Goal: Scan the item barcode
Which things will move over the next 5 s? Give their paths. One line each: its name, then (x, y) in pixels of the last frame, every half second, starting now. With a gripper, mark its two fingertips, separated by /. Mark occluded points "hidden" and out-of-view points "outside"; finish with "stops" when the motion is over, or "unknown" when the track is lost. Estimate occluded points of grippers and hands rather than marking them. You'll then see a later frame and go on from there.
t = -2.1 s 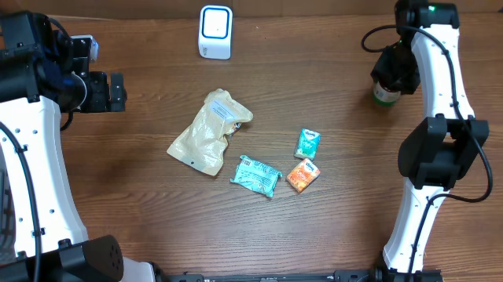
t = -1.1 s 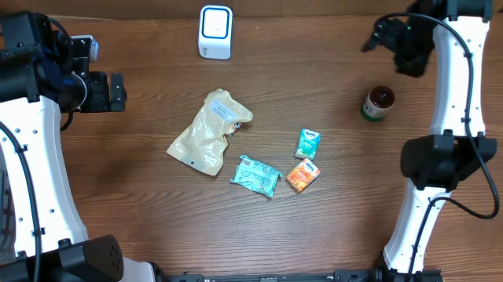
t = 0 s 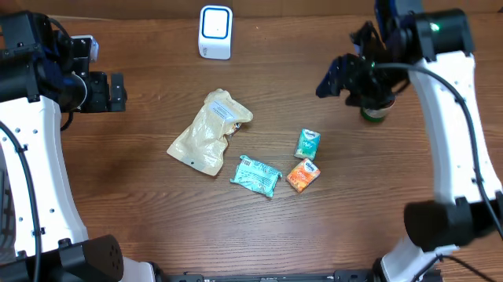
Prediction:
robot's right gripper: (320, 94)/(345, 103) (322, 98)/(347, 106) (322, 94)/(346, 102) (322, 94)/(346, 102) (323, 96)/(348, 104) (323, 94)/(347, 101) (330, 96)/(354, 103) (361, 109)/(389, 112) (343, 139)/(368, 145) (326, 138)/(343, 145) (313, 146)/(323, 151)

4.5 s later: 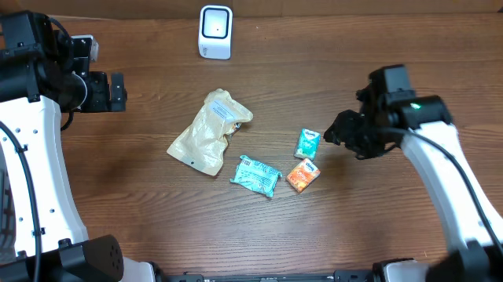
small teal tissue pack: (307, 144) (307, 144) (308, 145) (309, 148) (310, 151) (300, 154) (298, 155) (298, 150) (294, 137) (292, 126) hidden
robot's right gripper: (326, 138)/(343, 145) (313, 146)/(323, 151) (310, 155)/(317, 158) (312, 158)/(320, 161) (311, 162)/(320, 165) (301, 160)/(309, 163) (298, 161)/(307, 164) (300, 157)/(306, 160) (300, 146)/(301, 146) (283, 132)/(300, 130) (264, 133)/(268, 134)

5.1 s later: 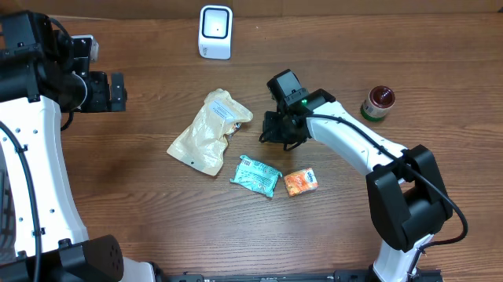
small teal tissue pack: hidden hidden (292, 127) (297, 120) (302, 112) (302, 109) stops
robot's right gripper: (269, 136)/(273, 137) (288, 136)/(292, 136) (273, 125)/(277, 126) (270, 139)/(272, 139) (296, 125)/(298, 126) (295, 119)/(299, 120) (297, 103)/(305, 104) (306, 108)/(319, 109) (308, 111)/(321, 113) (308, 117)/(323, 119) (309, 106)/(324, 108)

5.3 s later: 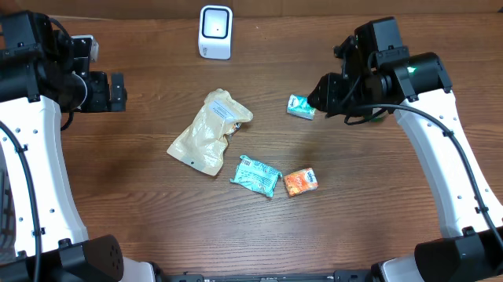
small teal tissue pack: (302, 107) (302, 107) (302, 107) (302, 107) (306, 114) (313, 119) (313, 119) (312, 119) (289, 115) (252, 92) (255, 79)
robot's right gripper: (311, 99)/(326, 102) (305, 94)/(320, 99) (304, 88)/(317, 93) (298, 70)/(311, 74) (281, 102)/(295, 105) (286, 128)/(301, 131) (323, 106)/(333, 110) (313, 122)/(321, 125) (299, 125)/(299, 125) (257, 97)/(257, 97) (260, 87)/(260, 87)

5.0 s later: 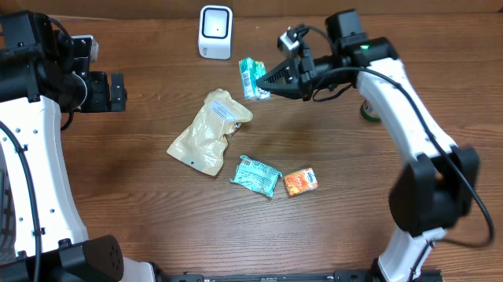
small teal tissue pack: (255, 79) (263, 77) (238, 44) (215, 14) hidden (215, 16) (237, 15) (264, 15) (291, 14) (370, 55) (404, 103)
robot's right gripper: (260, 87)/(260, 87) (268, 86)/(268, 86) (237, 54)/(237, 54) (224, 13)/(225, 13) outside (225, 18)/(225, 18) (223, 20)/(223, 20) (221, 3)/(221, 3) (297, 21)/(297, 21) (384, 58)/(384, 58) (410, 105)/(410, 105)

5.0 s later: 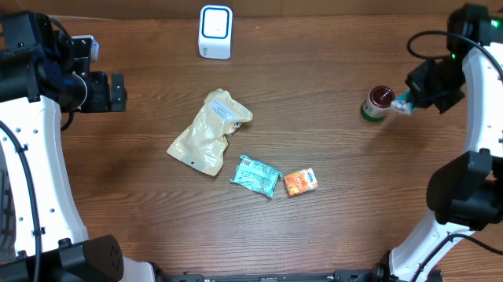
small teal tissue pack: (404, 103) (395, 136) (393, 144) stops
robot's right gripper: (410, 105)/(410, 105) (393, 97)/(419, 126) (364, 81)/(393, 107) (325, 113)/(352, 123) (316, 160)/(328, 163) (312, 168)/(320, 171) (303, 161)/(311, 164) (303, 169)/(310, 171) (304, 172)/(304, 172) (297, 163)/(312, 168) (304, 179)/(321, 184)

